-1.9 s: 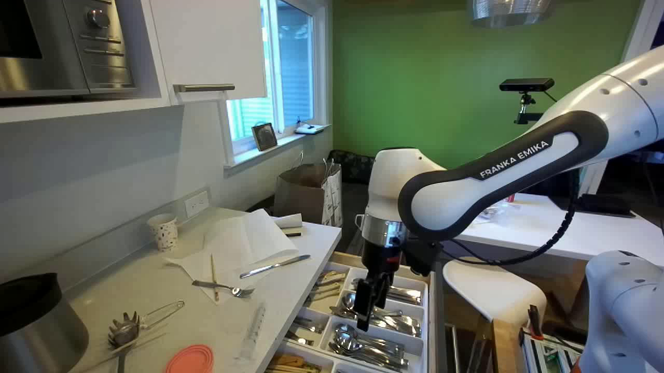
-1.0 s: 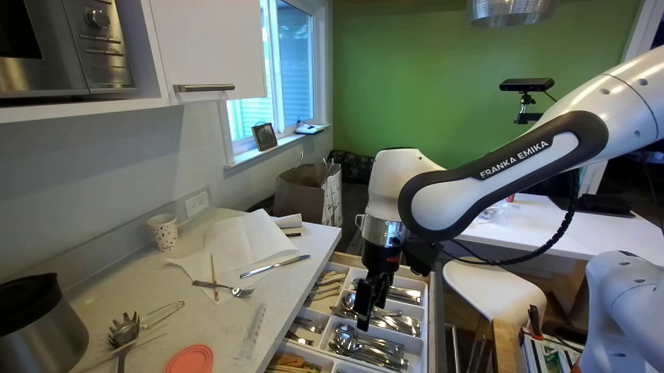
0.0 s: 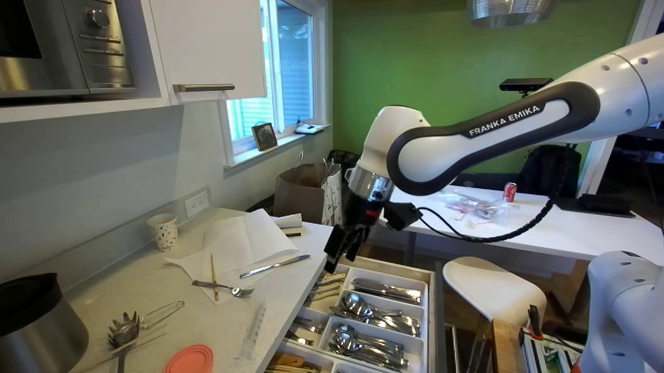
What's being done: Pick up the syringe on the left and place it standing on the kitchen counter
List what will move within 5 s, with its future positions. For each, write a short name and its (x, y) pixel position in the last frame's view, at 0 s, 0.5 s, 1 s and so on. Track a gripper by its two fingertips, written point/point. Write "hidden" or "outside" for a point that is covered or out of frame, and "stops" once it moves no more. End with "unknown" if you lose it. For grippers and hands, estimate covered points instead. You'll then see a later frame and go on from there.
gripper: (348, 259)/(330, 271) (322, 258)/(293, 264) (298, 294)/(261, 307) (277, 348)/outside outside outside outside outside outside outside outside

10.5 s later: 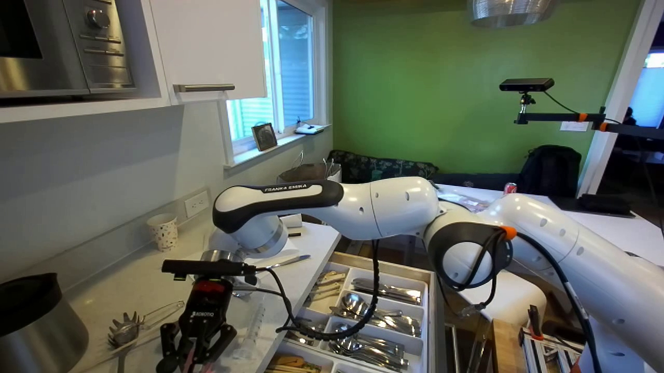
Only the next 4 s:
gripper: outside outside outside outside (217, 368)/(167, 369) (223, 338)/(177, 336) (235, 319)/(194, 317) (242, 309)/(200, 309) (236, 276)/(189, 278)

